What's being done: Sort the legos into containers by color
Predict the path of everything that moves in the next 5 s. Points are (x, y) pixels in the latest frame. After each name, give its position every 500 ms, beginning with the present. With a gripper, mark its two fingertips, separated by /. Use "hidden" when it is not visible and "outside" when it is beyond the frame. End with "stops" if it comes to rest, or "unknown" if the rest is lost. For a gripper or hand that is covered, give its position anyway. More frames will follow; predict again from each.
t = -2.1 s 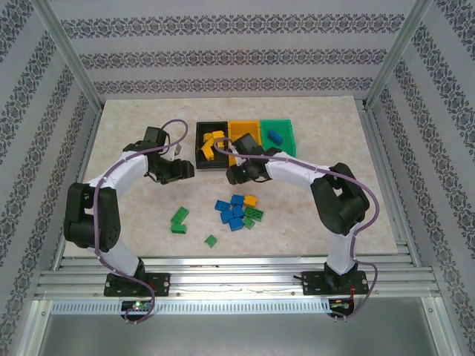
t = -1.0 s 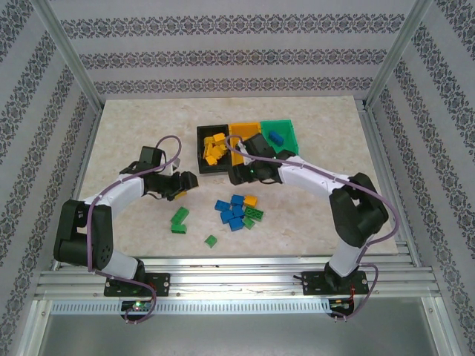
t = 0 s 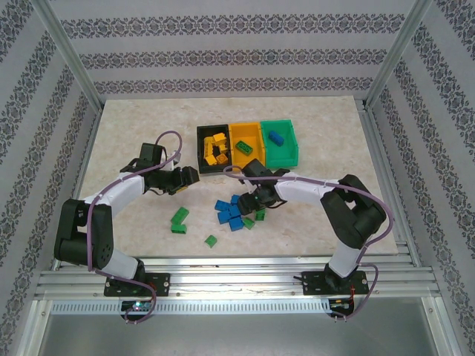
yellow square brick: hidden hidden (249, 195) (248, 195) (248, 196) hidden (215, 154) stops
robot's left gripper: (188, 186)/(199, 180) (188, 186)/(199, 180) (188, 186)/(199, 180) (188, 187)/(199, 181) (187, 189)/(199, 183) (187, 189)/(199, 183) (185, 191)/(197, 185) (192, 196)/(203, 191) stops
robot's right gripper: (243, 209)/(257, 204) (246, 205)/(255, 202) (241, 191)/(250, 189) (243, 193)/(257, 189) (241, 193)/(251, 191) (230, 169)/(240, 167) (212, 132)/(226, 130) (237, 160)/(252, 158) (254, 194)/(270, 192) (254, 213)/(265, 212) (255, 198)/(263, 197)

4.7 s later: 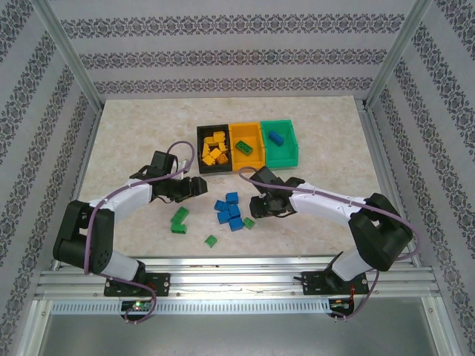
long green brick: (180, 216) (180, 216) (180, 216) (180, 216) (180, 216) (183, 214) (194, 198) (222, 158) (232, 154) (243, 150) (245, 149)
robot's left gripper: (194, 194)/(207, 190) (195, 194)/(207, 189) (191, 192)/(204, 188) (175, 207)/(191, 203) (173, 214)/(189, 212) (180, 215)/(187, 214) (192, 196)/(198, 195) (219, 154)/(224, 153) (237, 132)/(247, 131) (221, 149)/(236, 149) (205, 176)/(220, 177)
robot's right gripper: (256, 211)/(263, 210) (257, 179)/(265, 179) (249, 133)/(258, 133) (244, 146)/(259, 146) (253, 163)/(268, 162) (263, 169)/(278, 169) (272, 172)/(287, 172) (283, 184)/(299, 185) (281, 198)/(295, 200) (264, 219)/(278, 218) (245, 228)/(258, 222)

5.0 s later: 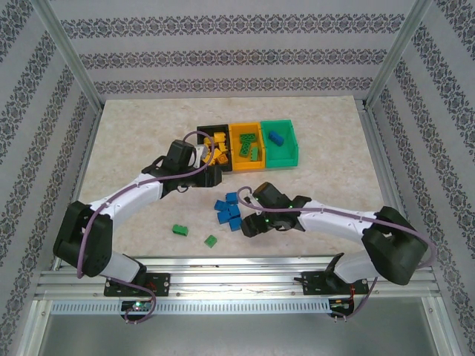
long green brick: (180, 230) (180, 230) (180, 230) (180, 230) (180, 230) (180, 230) (180, 230) (180, 230) (180, 230) (180, 230) (200, 197)
robot's left gripper: (205, 176)/(220, 176) (205, 175)/(220, 175) (205, 176)/(220, 176) (204, 176)/(219, 176) (196, 176)/(212, 177) (183, 196)/(201, 196) (173, 212)/(191, 211) (170, 225)/(189, 222) (170, 234)/(189, 231) (171, 232)/(188, 232) (188, 211)/(200, 210)
robot's right gripper: (245, 228)/(258, 222) (245, 226)/(256, 221) (246, 221)/(252, 218) (258, 194)/(263, 193) (249, 146)/(255, 146) (245, 141)/(257, 142) (261, 158)/(274, 156) (269, 167)/(283, 165) (260, 169)/(273, 166) (250, 173)/(263, 167) (251, 173)/(264, 166)

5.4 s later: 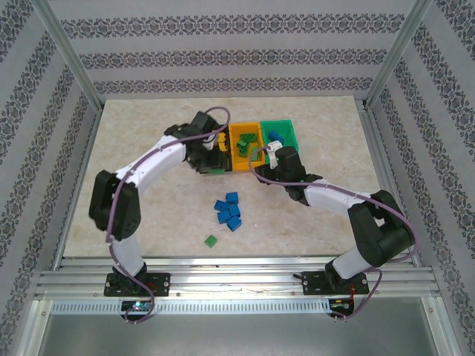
long green brick: (217, 170) (245, 137) (250, 139) (250, 139) (250, 139) (250, 139) (250, 139) (250, 139) (250, 139) hidden (250, 139)
small green brick: (211, 241) (211, 241) (211, 241) (211, 241) (211, 241) hidden hidden hidden hidden hidden (237, 140)
robot's left gripper: (211, 169)/(223, 168) (235, 132)/(250, 132) (217, 149)/(234, 151) (199, 171)/(217, 173) (191, 171)/(209, 171) (172, 182)/(192, 181) (169, 187)/(189, 185) (175, 191)/(194, 188) (184, 194)/(201, 189) (192, 205)/(208, 200) (204, 207)/(220, 203)
robot's right gripper: (259, 168)/(273, 163) (262, 166)/(276, 163) (250, 176)/(263, 171) (229, 214)/(240, 208) (201, 223)/(213, 214) (208, 247)/(220, 236) (208, 247)/(219, 237) (208, 241)/(214, 235) (230, 172)/(238, 170) (238, 144)/(249, 144) (241, 158)/(254, 156)

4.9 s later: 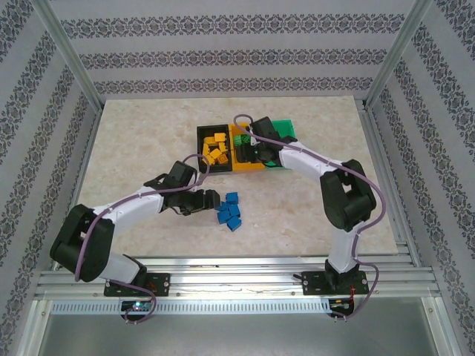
blue square brick: (232, 198) (232, 198) (232, 198) (232, 198) (232, 197) (232, 197) hidden (300, 176) hidden hidden (319, 192)
robot's left gripper: (202, 209)/(218, 204) (210, 203)/(227, 200) (217, 196)/(234, 195) (222, 193)/(240, 199) (223, 196)/(237, 203) (228, 194)/(239, 199) (251, 164)/(262, 169) (264, 141)/(279, 145) (254, 146)/(270, 150) (218, 158)/(235, 160) (196, 175)/(214, 176)
robot's right gripper: (240, 155)/(253, 154) (251, 174)/(265, 173) (263, 191)/(277, 191) (274, 194)/(289, 195) (278, 195)/(292, 197) (279, 196)/(294, 198) (285, 199)/(299, 201) (282, 198)/(296, 201) (277, 204)/(291, 207) (322, 184)/(335, 193) (314, 186)/(326, 194)

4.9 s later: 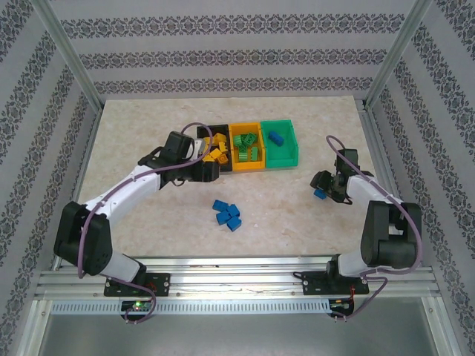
blue square brick: (321, 193) (312, 187) (288, 160) hidden (282, 154) (282, 154) (282, 154) hidden (282, 154) (284, 154) hidden
blue square brick: (233, 211) (233, 211) (233, 211) (233, 211) hidden hidden hidden hidden hidden (272, 141) hidden
robot's left gripper: (199, 171)/(216, 172) (189, 183)/(207, 183) (186, 183)/(203, 183) (182, 190)/(200, 189) (189, 189)/(205, 186) (189, 188)/(206, 185) (190, 188)/(207, 185) (192, 190)/(208, 187) (190, 192)/(206, 188) stops
robot's right gripper: (315, 184)/(328, 192) (307, 183)/(315, 187) (280, 131)/(292, 135) (256, 169)/(269, 168) (233, 209)/(245, 203) (229, 214)/(240, 208) (239, 207)/(246, 204) (267, 165)/(275, 165) (273, 137)/(284, 139) (267, 150)/(281, 150) (238, 198)/(250, 193)

